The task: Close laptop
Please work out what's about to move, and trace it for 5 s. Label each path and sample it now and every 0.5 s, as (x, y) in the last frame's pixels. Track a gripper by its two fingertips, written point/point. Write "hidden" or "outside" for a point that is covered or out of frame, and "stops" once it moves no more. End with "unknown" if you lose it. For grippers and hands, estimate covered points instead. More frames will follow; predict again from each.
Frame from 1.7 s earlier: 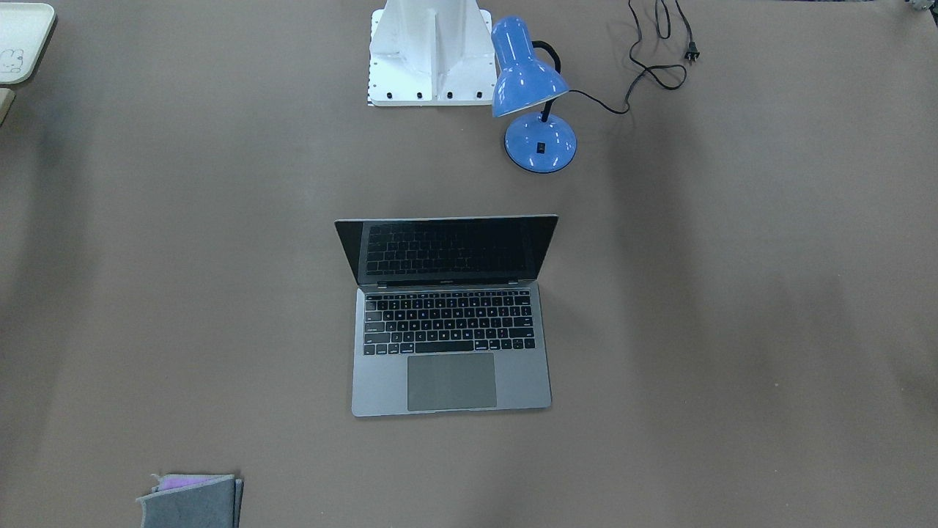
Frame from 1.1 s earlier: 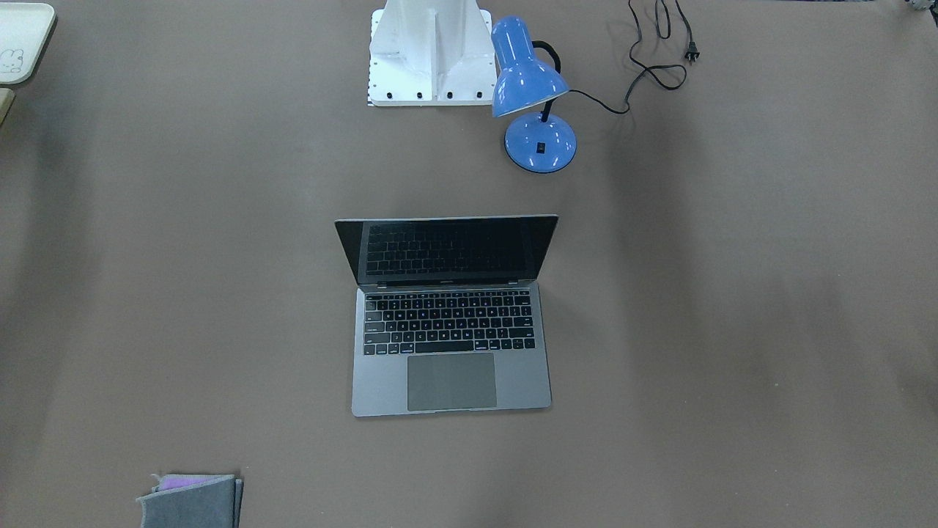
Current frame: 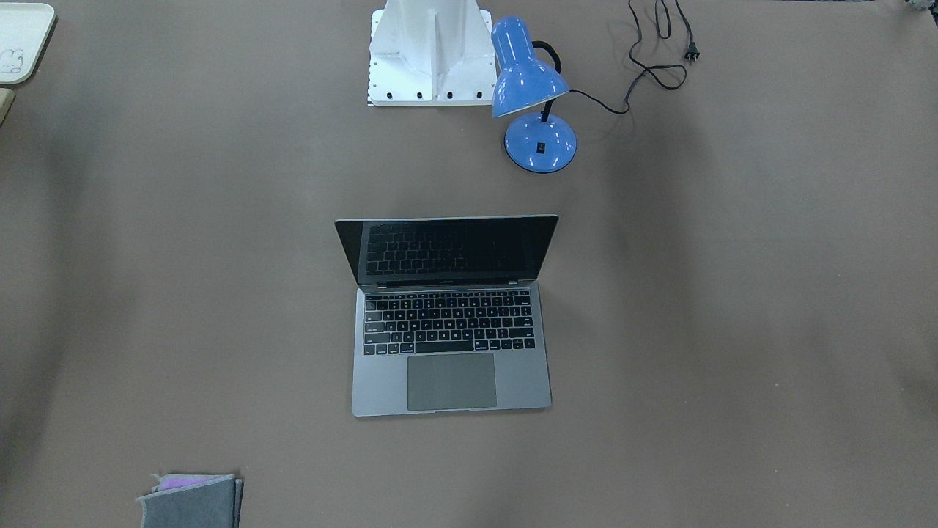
robot's left gripper: outside outside outside outside/(937, 186) (848, 211)/(792, 181) (732, 206)/(680, 181) (657, 188)/(597, 174) (606, 187)/(546, 179) (559, 185)/(533, 182) (533, 187)/(533, 187) (527, 195)/(527, 195)
robot's right gripper: outside outside outside (39, 181)/outside (170, 176)/(100, 187) (251, 172)/(185, 179) (297, 161)/(233, 165) (332, 150)/(275, 150) (347, 156)/(324, 155) (361, 166)/(361, 166) (374, 198)/(374, 198)

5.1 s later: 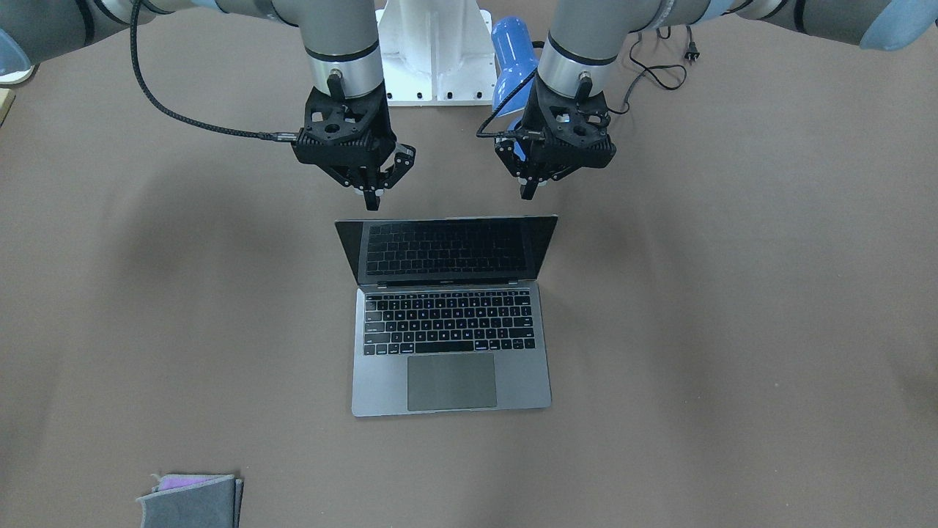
silver laptop: (448, 315) (449, 326) (449, 337) (450, 347) stops
robot's left gripper: (524, 197)/(524, 197) (518, 214)/(518, 214) (524, 247)/(524, 247) (530, 291)/(530, 291) (536, 324)/(536, 324) (537, 351)/(537, 351) (536, 383)/(536, 383) (542, 397)/(542, 397) (537, 393)/(537, 393) (536, 393)/(536, 393) (514, 379)/(513, 379)
robot's right gripper: (375, 207)/(375, 207) (376, 236)/(376, 236) (384, 257)/(384, 257) (384, 294)/(384, 294) (393, 337)/(393, 337) (390, 362)/(390, 362) (393, 378)/(393, 378) (390, 391)/(390, 391) (388, 389)/(388, 389) (391, 389)/(391, 389) (397, 390)/(393, 390)

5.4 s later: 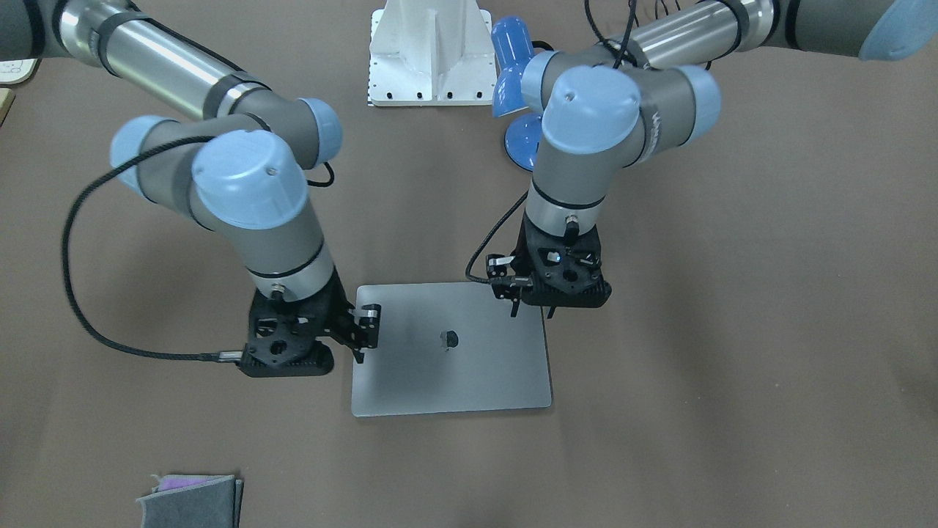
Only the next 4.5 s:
robot's left gripper: (538, 321)/(516, 320) (705, 201)/(633, 192) outside/(876, 142) outside outside stops
robot's right gripper: (365, 361)/(325, 362) (183, 253)/(104, 262) outside outside outside outside outside outside outside outside

